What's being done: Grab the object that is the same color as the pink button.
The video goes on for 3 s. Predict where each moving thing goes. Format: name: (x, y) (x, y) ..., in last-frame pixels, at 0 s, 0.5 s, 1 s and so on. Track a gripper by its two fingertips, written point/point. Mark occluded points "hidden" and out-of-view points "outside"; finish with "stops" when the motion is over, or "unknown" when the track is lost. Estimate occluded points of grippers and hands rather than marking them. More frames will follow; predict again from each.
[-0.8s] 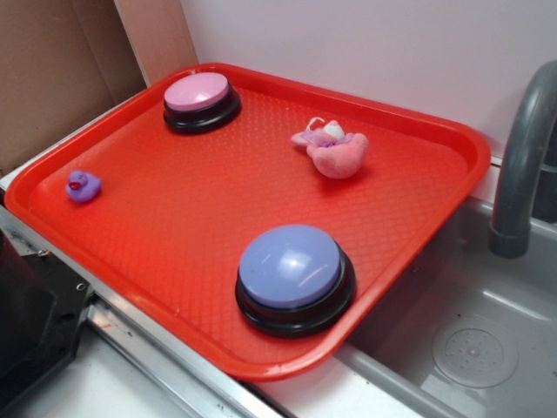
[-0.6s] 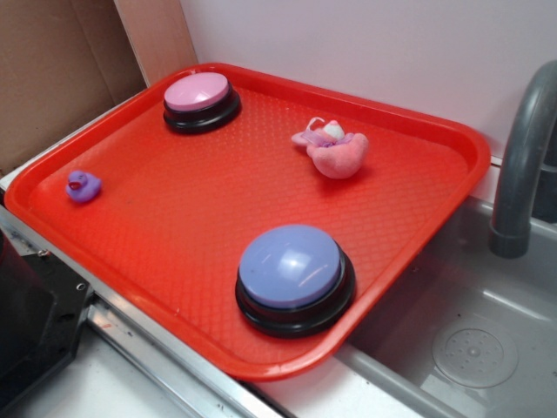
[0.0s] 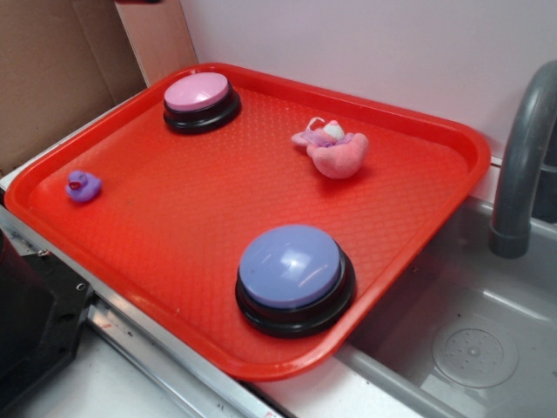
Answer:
pink plush toy: (334, 151) (334, 151) (334, 151) (332, 152) (320, 157) (295, 142) (273, 125)
robot's right gripper: (94, 11)/(154, 16) (215, 41)/(291, 47) (259, 72)/(336, 71) (298, 115)/(369, 109) (306, 161)/(373, 152) (303, 180)/(347, 174) (247, 89)/(287, 94)

